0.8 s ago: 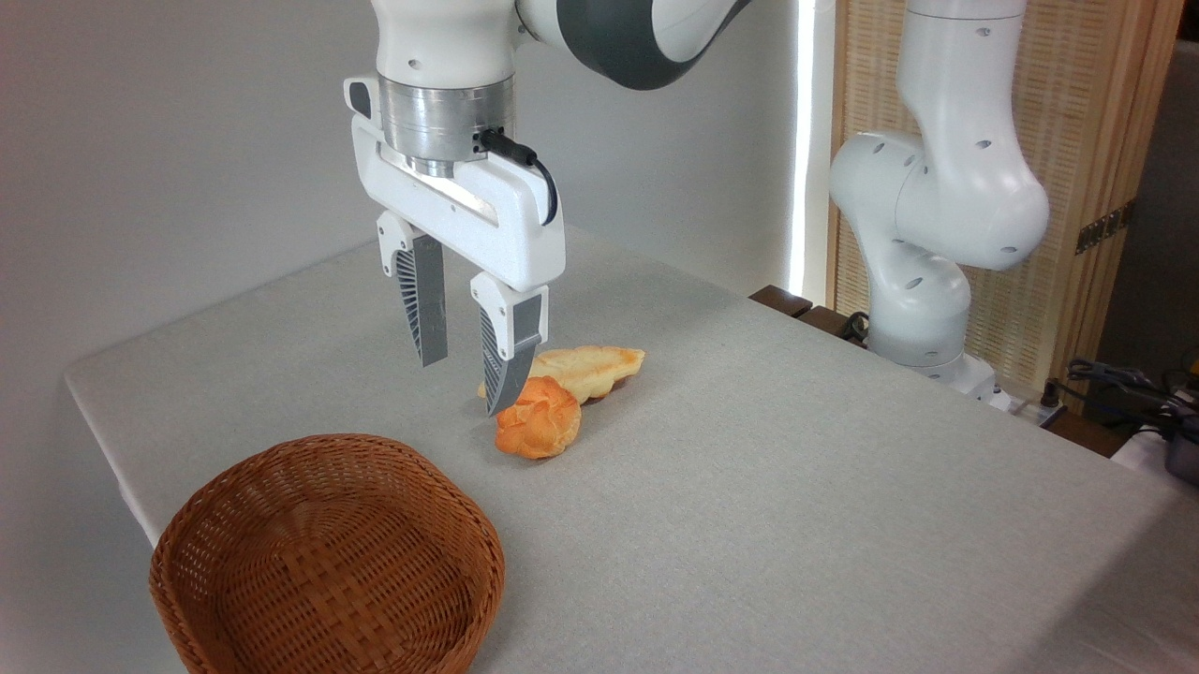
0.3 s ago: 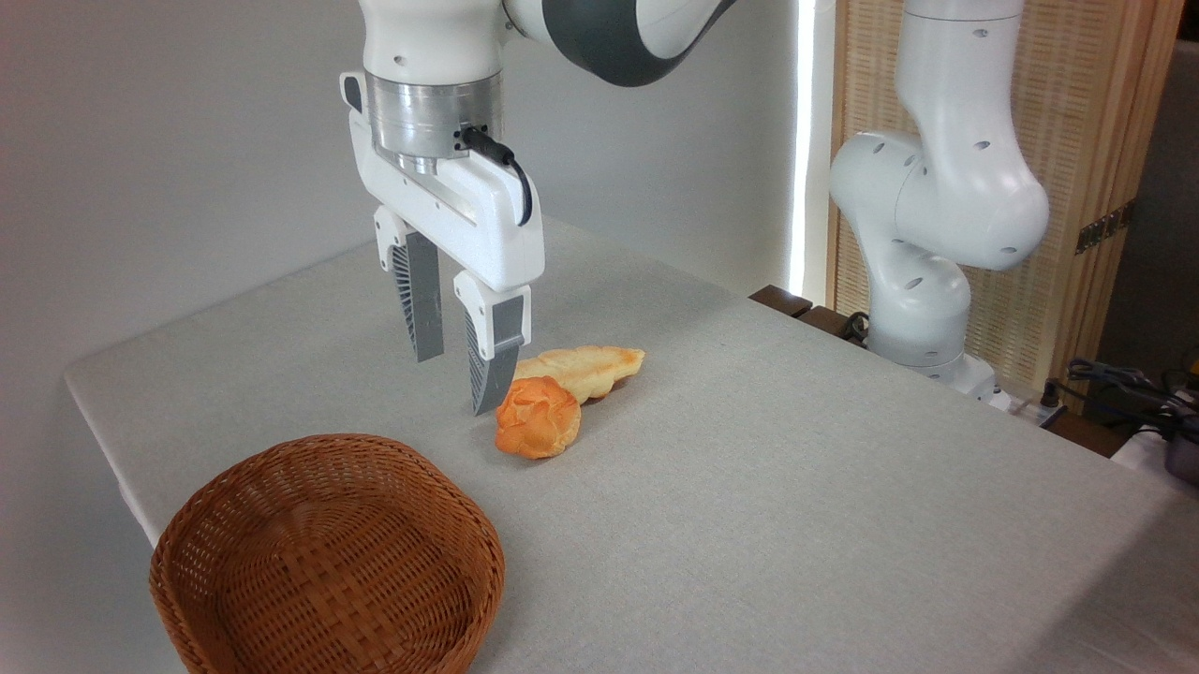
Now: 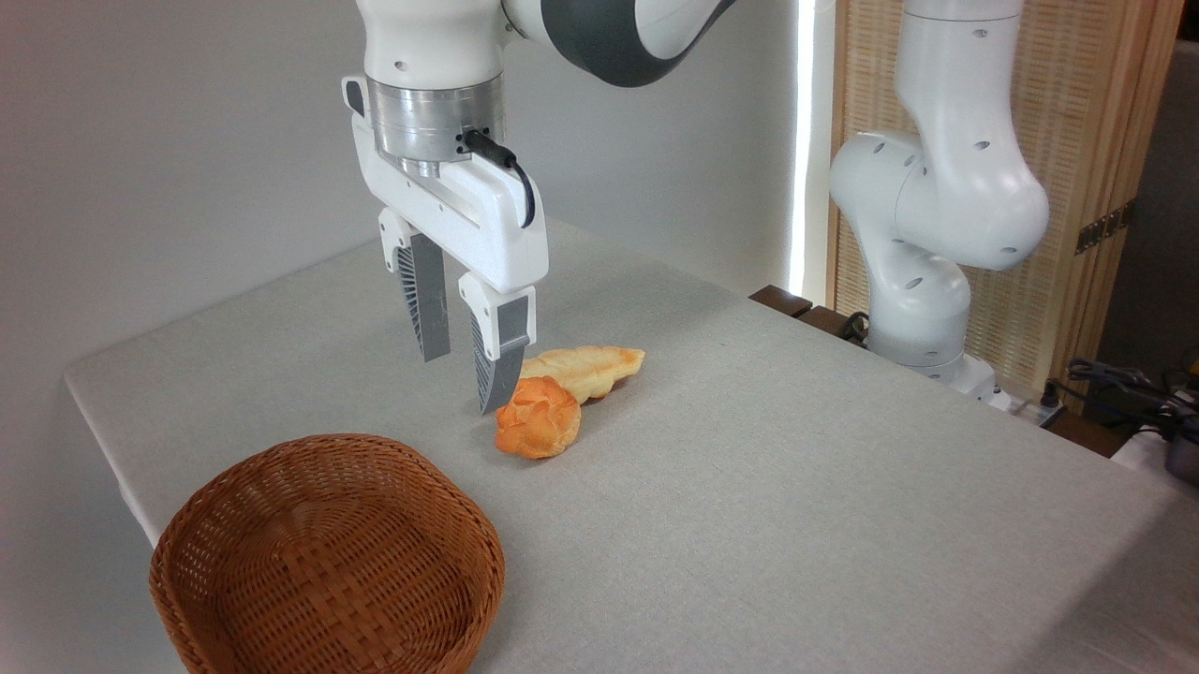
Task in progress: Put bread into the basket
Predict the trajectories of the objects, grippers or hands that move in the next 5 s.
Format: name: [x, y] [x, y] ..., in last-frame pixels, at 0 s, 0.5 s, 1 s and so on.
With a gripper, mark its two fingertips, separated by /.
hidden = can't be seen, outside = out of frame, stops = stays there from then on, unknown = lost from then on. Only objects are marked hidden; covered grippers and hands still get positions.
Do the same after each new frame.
white gripper with gray fingers: [437, 358]/[493, 412] [438, 356]/[495, 410] [435, 355]/[491, 408] [440, 352]/[496, 404] [466, 352]/[518, 402] [492, 362]/[538, 410] [506, 378]/[548, 423] [519, 393]/[558, 436] [519, 395]/[556, 438] [530, 406]/[553, 433] [513, 399]/[534, 425]

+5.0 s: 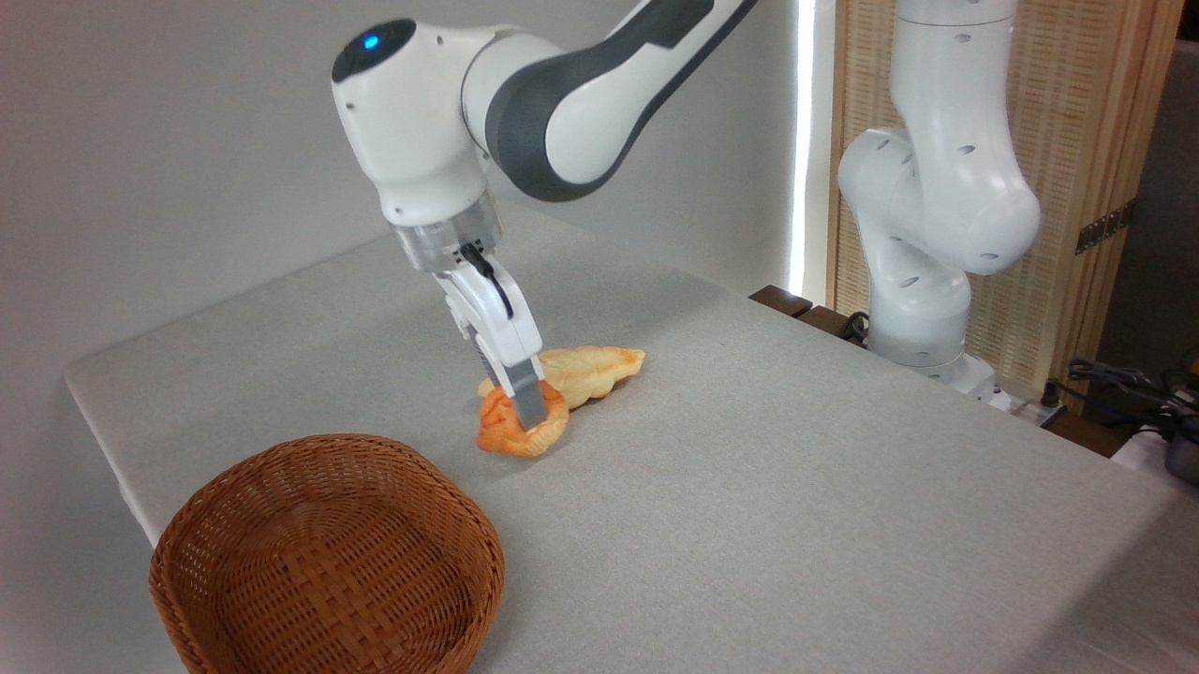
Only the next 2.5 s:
round orange bread roll: [523, 417] [403, 438] [337, 496] [334, 518] [332, 535] [332, 535]
white gripper with gray fingers: [513, 399]/[534, 425] [392, 416]/[420, 447] [330, 470]/[356, 509] [323, 465]/[357, 513] [329, 443]/[372, 498] [373, 374]/[429, 425]

